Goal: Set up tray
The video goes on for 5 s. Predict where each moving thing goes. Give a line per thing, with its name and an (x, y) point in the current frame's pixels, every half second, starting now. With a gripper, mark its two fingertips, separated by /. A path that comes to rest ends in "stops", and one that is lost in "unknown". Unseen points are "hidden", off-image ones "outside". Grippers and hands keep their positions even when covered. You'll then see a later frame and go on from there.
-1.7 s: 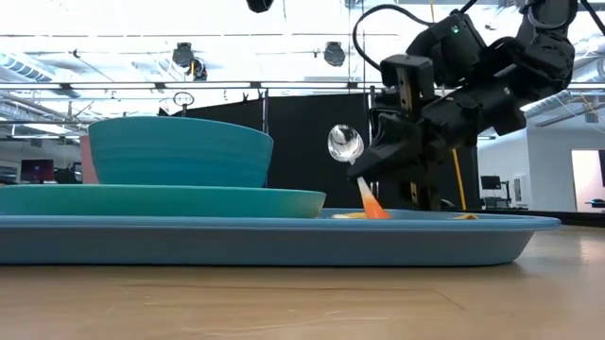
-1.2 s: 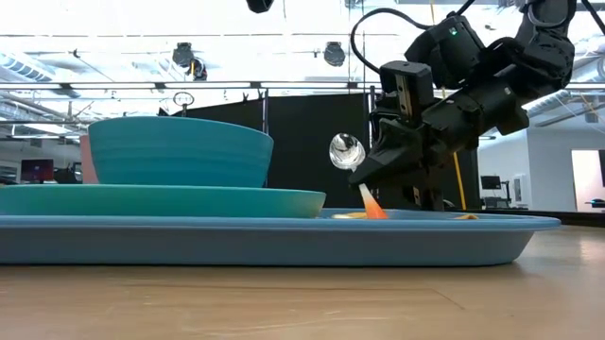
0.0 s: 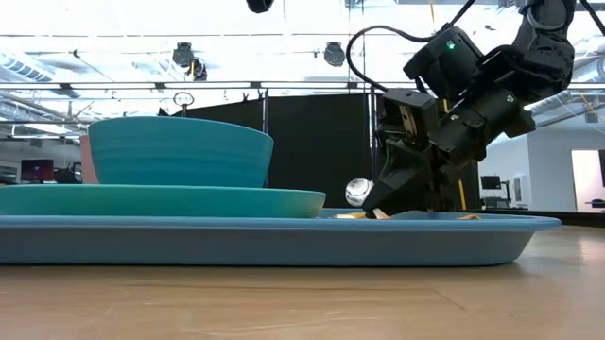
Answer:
orange-handled spoon: (372, 210) (360, 185) (355, 179) (345, 185) (348, 183) (352, 175) (357, 169) (355, 168) (349, 177) (363, 176) (355, 170)
blue tray: (257, 238) (257, 238) (253, 238) (236, 239) (236, 239) (232, 239) (224, 239) stops
green plate: (159, 202) (159, 202) (154, 202) (135, 202) (135, 202) (130, 202) (121, 202) stops
teal bowl: (181, 159) (181, 159) (176, 158) (157, 158) (156, 158) (152, 158) (143, 157) stops
pink cup: (113, 173) (113, 173) (109, 173) (94, 172) (93, 172) (89, 172) (81, 172) stops
yellow-orange utensil: (359, 219) (359, 219) (356, 219) (341, 218) (341, 218) (337, 218) (331, 218) stops
robot's right gripper: (363, 211)/(366, 215) (348, 185)/(348, 185) (344, 176)/(345, 177) (339, 205)/(339, 205) (340, 205)/(343, 212) (340, 190)/(345, 207) (339, 180)/(342, 197) (337, 172)/(340, 191) (363, 224)/(367, 232) (343, 183)/(344, 186) (340, 168)/(340, 170)

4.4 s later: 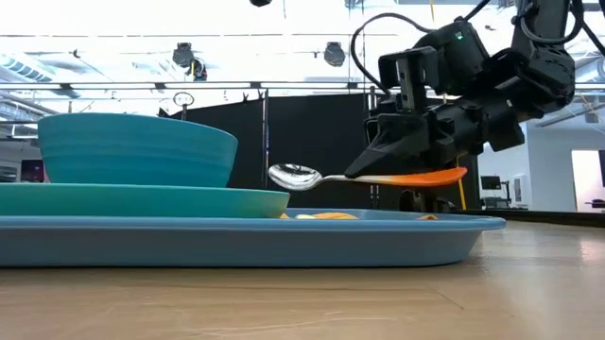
orange-handled spoon: (365, 178) (357, 171) (349, 167) (331, 156) (315, 148) (335, 165) (350, 183) (344, 201) (338, 218) stops
robot's right gripper: (351, 196)/(352, 199) (341, 167)/(341, 170) (334, 165)/(334, 166) (324, 168)/(324, 168) (299, 149)/(299, 149) (338, 173)/(338, 173) (341, 182)/(349, 196) (316, 117)/(328, 158) (367, 188)/(376, 204) (367, 187)/(370, 194) (361, 219)/(361, 219)

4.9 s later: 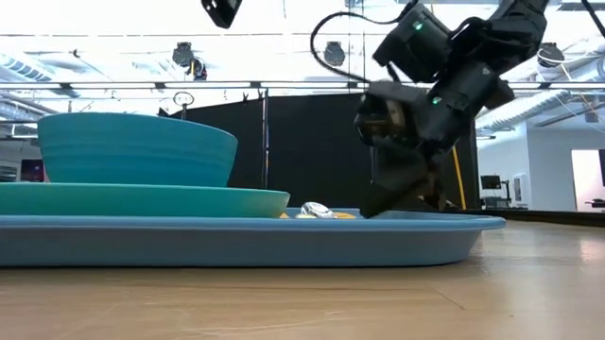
orange-handled spoon: (338, 219) (338, 219) (337, 219) (338, 219) (336, 219) (322, 219) (315, 219) (317, 219) (316, 219) (315, 219) (311, 219)
blue tray: (220, 239) (220, 239) (220, 239) (220, 239) (218, 239) (207, 239) (202, 239) (201, 239) (201, 239) (201, 239) (195, 239)
green plate: (116, 202) (116, 202) (116, 202) (116, 202) (113, 202) (97, 201) (91, 201) (90, 201) (90, 201) (90, 201) (83, 201)
teal bowl: (138, 157) (138, 157) (138, 157) (138, 157) (135, 157) (118, 156) (111, 156) (111, 156) (111, 156) (111, 156) (102, 156)
yellow-orange utensil: (327, 218) (327, 218) (327, 218) (327, 218) (320, 218) (282, 218) (271, 218) (270, 218) (270, 218) (270, 218) (264, 218)
robot's right gripper: (359, 208)/(359, 209) (349, 218)/(349, 218) (361, 226)/(361, 226) (354, 218)/(354, 218) (354, 220)/(354, 220) (328, 237)/(328, 237) (313, 220)/(313, 220) (324, 231)/(324, 231) (317, 224)/(317, 224) (304, 206)/(304, 206) (323, 225)/(323, 225)

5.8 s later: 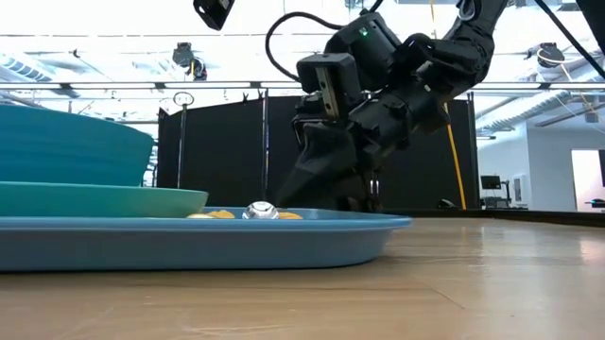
orange-handled spoon: (268, 219) (270, 219) (273, 219) (276, 219) (281, 219) (295, 219) (325, 219) (369, 220) (404, 221) (421, 221) (423, 221)
blue tray: (145, 241) (147, 241) (152, 241) (157, 241) (163, 241) (183, 241) (222, 241) (275, 243) (309, 246) (326, 247) (329, 247)
green plate: (25, 201) (27, 201) (30, 201) (33, 201) (39, 201) (58, 201) (95, 201) (146, 201) (189, 202) (215, 202) (220, 202)
teal bowl: (36, 154) (38, 154) (42, 153) (46, 153) (53, 153) (77, 153) (120, 153) (174, 152) (216, 151) (237, 149) (241, 149)
pink cup: hidden hidden hidden hidden hidden hidden hidden (91, 168) (119, 167) (133, 167) (135, 167)
yellow-orange utensil: (217, 218) (219, 218) (223, 218) (226, 218) (230, 218) (243, 218) (255, 218) hidden hidden hidden hidden
robot's right gripper: (276, 200)/(276, 200) (279, 205)/(279, 205) (341, 226)/(341, 226) (340, 222)/(340, 222) (321, 225)/(321, 225) (374, 256)/(374, 256) (406, 261)/(406, 261) (445, 250)/(445, 250) (472, 243)/(472, 243) (440, 185)/(440, 185) (343, 110)/(343, 110)

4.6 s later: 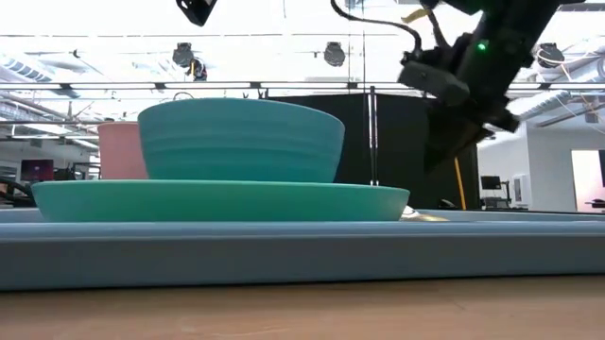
robot's right gripper: (429, 174)/(429, 174) (323, 84)/(323, 84) (245, 47)/(245, 47) (70, 15)/(70, 15) outside outside outside/(25, 100) outside/(35, 127) outside outside outside

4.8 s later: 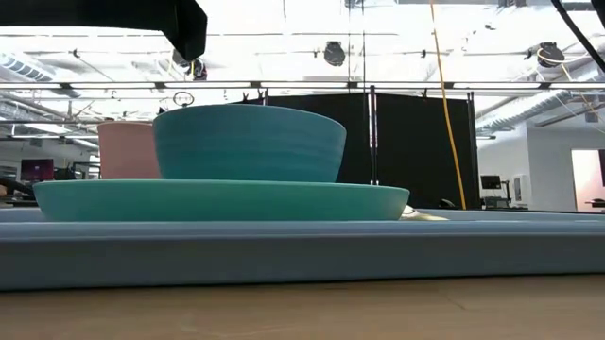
blue tray: (329, 247) (329, 247) (329, 247) (329, 247) (337, 237) (337, 243) stops
green plate: (221, 202) (221, 202) (222, 202) (222, 202) (246, 194) (247, 202) stops
teal bowl: (250, 152) (250, 152) (250, 152) (250, 152) (267, 151) (267, 157) stops
pink cup: (135, 167) (135, 167) (135, 167) (135, 167) (158, 166) stops
orange-handled fork: hidden hidden hidden hidden hidden hidden hidden (12, 46) (60, 37) (135, 18) (192, 3)
robot's left gripper: outside outside outside outside outside outside outside outside (40, 49)/(38, 49) (126, 9)/(124, 10) (172, 6)/(171, 7)
robot's right gripper: outside outside outside outside outside outside outside outside/(10, 2) outside outside/(268, 5) outside/(257, 4)

